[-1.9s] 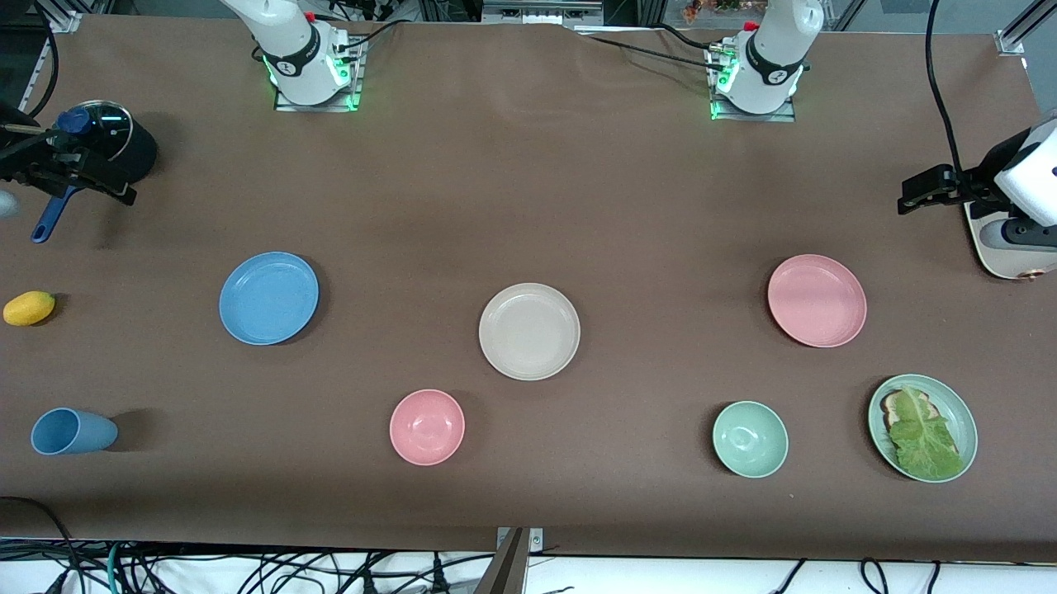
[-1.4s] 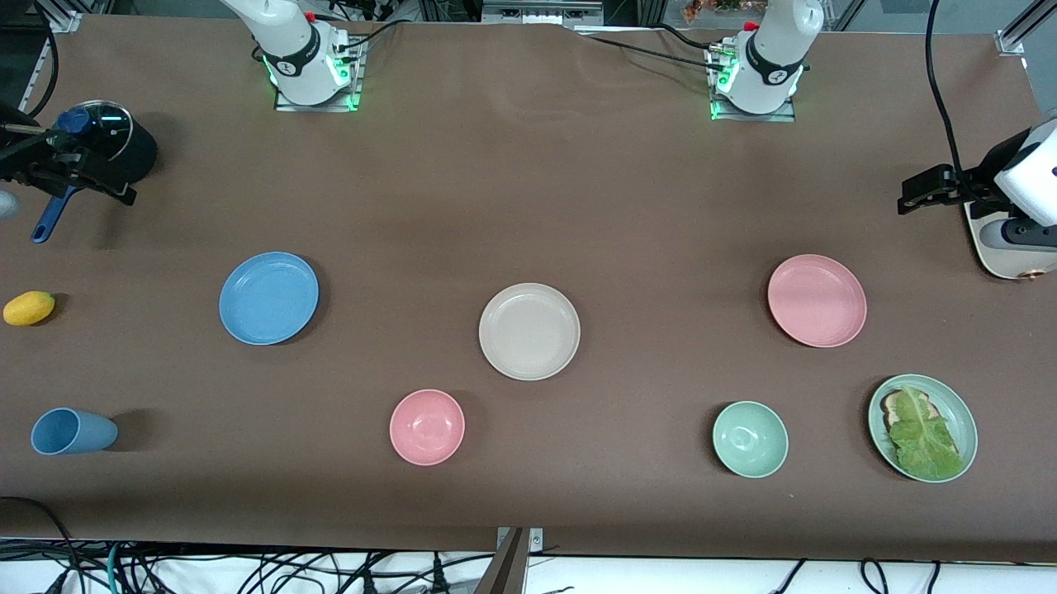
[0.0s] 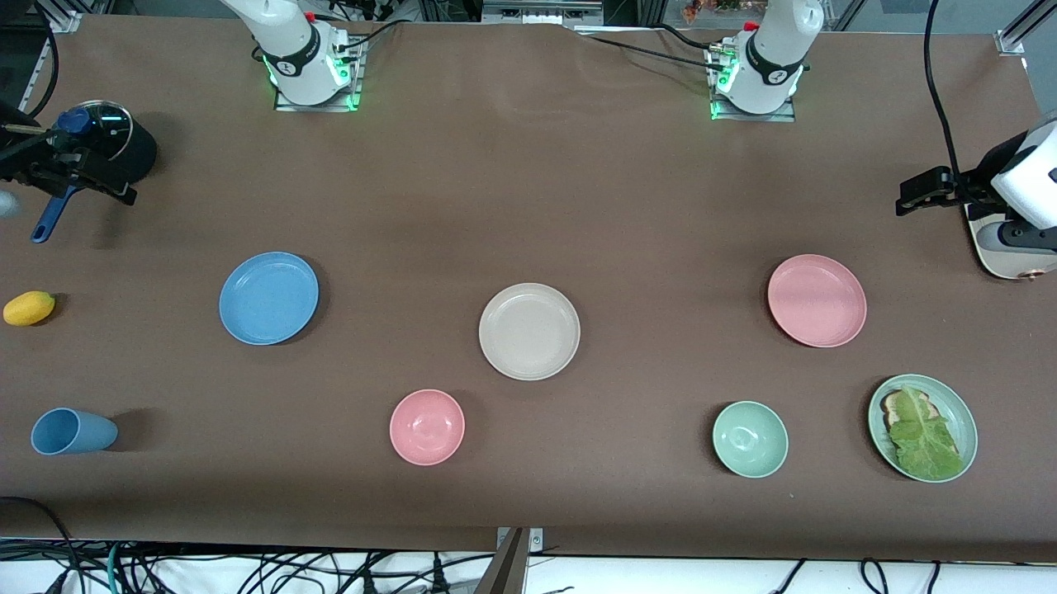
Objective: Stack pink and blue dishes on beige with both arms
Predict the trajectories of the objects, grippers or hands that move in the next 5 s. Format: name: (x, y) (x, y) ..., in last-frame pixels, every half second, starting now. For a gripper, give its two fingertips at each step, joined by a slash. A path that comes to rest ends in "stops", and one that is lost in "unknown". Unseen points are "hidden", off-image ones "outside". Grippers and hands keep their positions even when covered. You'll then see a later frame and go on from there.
robot's left gripper: (900, 208)/(967, 212) (898, 213)/(964, 217) (922, 249)/(979, 252) (892, 288)/(938, 292) (882, 308)/(920, 314) (871, 306)/(902, 313) (859, 307)/(886, 312) (852, 304)/(877, 310) (847, 301)/(871, 306) (850, 303)/(858, 304) (856, 306)/(858, 307)

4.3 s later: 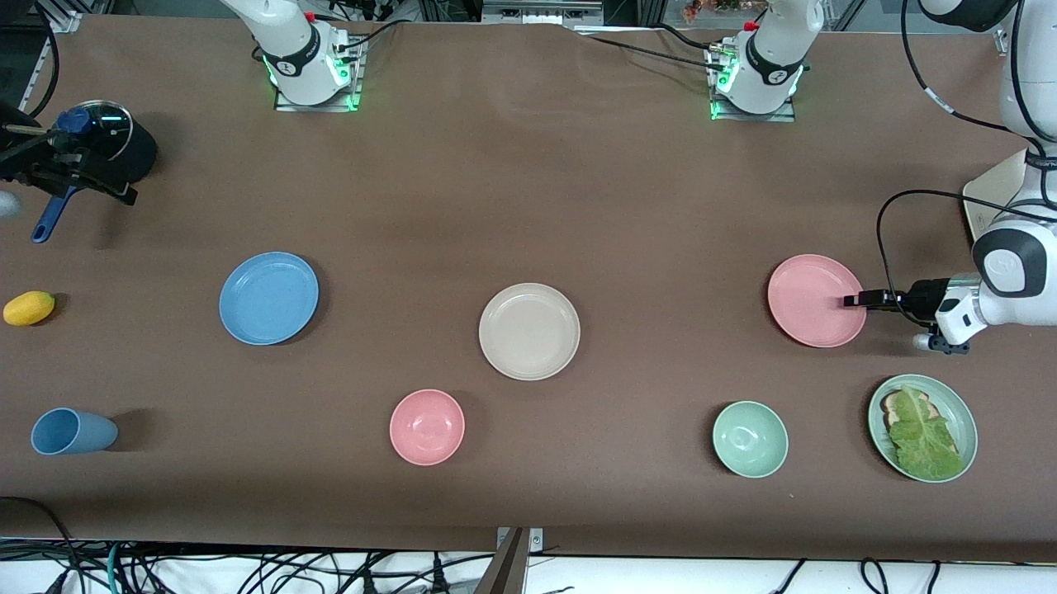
pink plate: (817, 300) (817, 303) (821, 305) (768, 304) (715, 302) (661, 300) (593, 303) (550, 317) (536, 335) stops
robot's left gripper: (847, 301)/(864, 305) (855, 305)/(856, 306) (862, 309)/(863, 309) (855, 310)/(857, 311) (793, 304)/(795, 304) (715, 289)/(717, 288) (636, 280)/(638, 279) (598, 296)/(600, 295) (582, 313)/(584, 312) stops

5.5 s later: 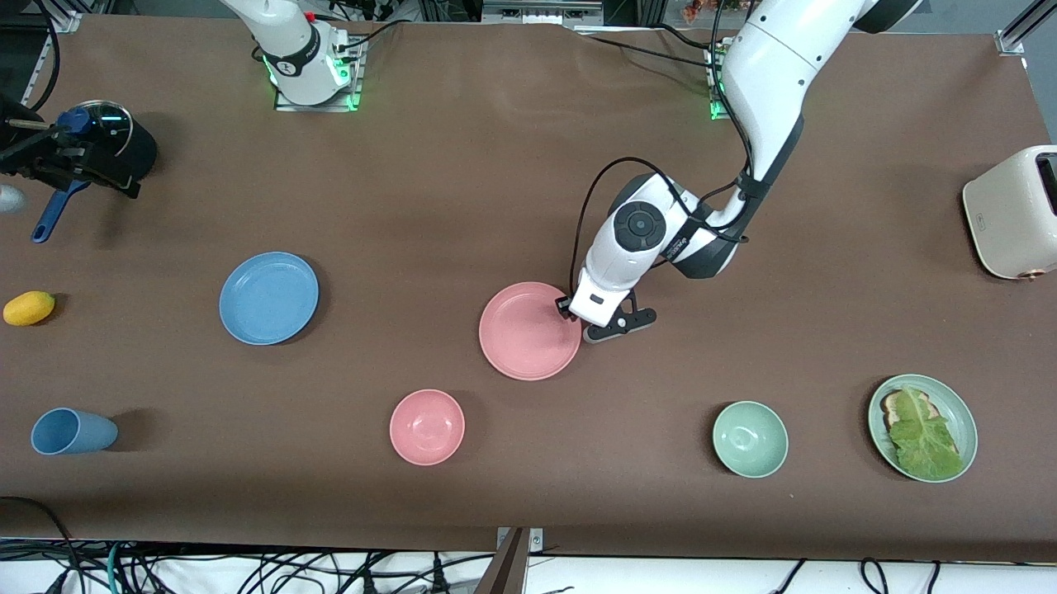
blue plate: (269, 299) (269, 299) (269, 299) (269, 299) (269, 299) (269, 299) (269, 300) (269, 304) (295, 301) (363, 303) (451, 311)
robot's left gripper: (572, 315)/(589, 311) (592, 331)/(630, 325) (641, 335)/(687, 335) (705, 337)/(753, 345) (775, 340)/(823, 352) (816, 335)/(866, 345) (843, 320)/(897, 329) (861, 296)/(918, 306) (876, 275)/(935, 283) (887, 253)/(948, 257) (902, 240)/(967, 244)
robot's right gripper: (71, 186)/(134, 193) (72, 187)/(135, 194) (99, 215)/(154, 225) (144, 257)/(188, 261) (188, 284)/(220, 284) (202, 294)/(229, 295) (224, 299)/(234, 299) (229, 303)/(231, 303) (241, 305)/(242, 305) (303, 314)/(305, 313) (409, 306)/(411, 306)

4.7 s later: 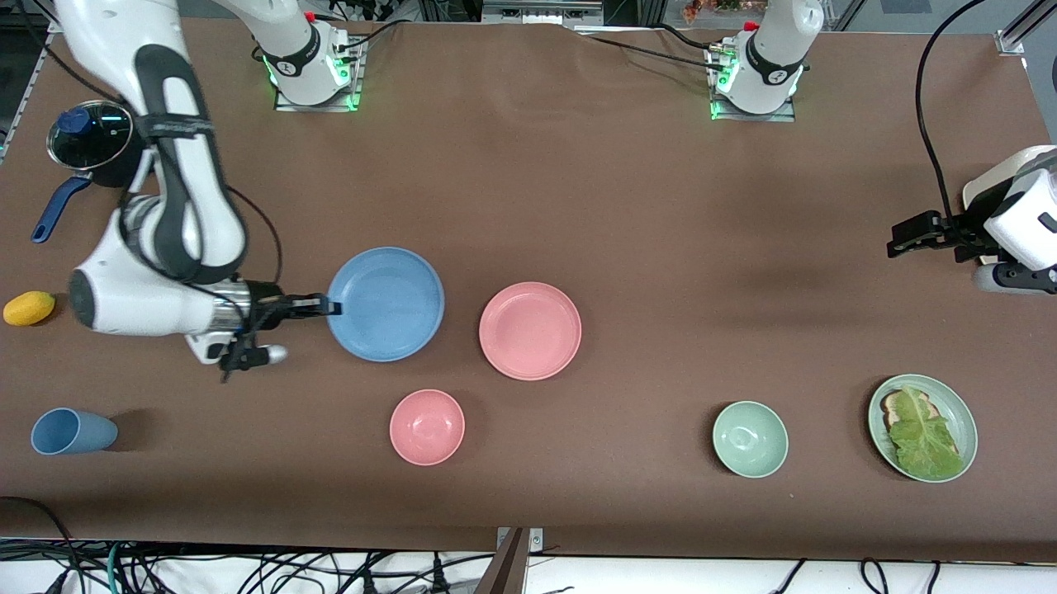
blue plate: (385, 304) (483, 314) (521, 321) (530, 327) stops
robot's left gripper: (891, 250)/(954, 254) (909, 230)/(974, 234) (899, 210)/(965, 217) (900, 205)/(966, 212) (880, 200)/(947, 203) (884, 199)/(951, 204) (885, 196)/(953, 202) stops
robot's right gripper: (337, 310)/(339, 309) (435, 310)/(436, 310) (472, 316)/(474, 316) (482, 323)/(484, 323) (483, 324)/(485, 324) (475, 324)/(487, 324) (399, 323)/(443, 318) (252, 296)/(309, 295) (143, 253)/(208, 260) (103, 202)/(168, 207) (96, 191)/(160, 198)

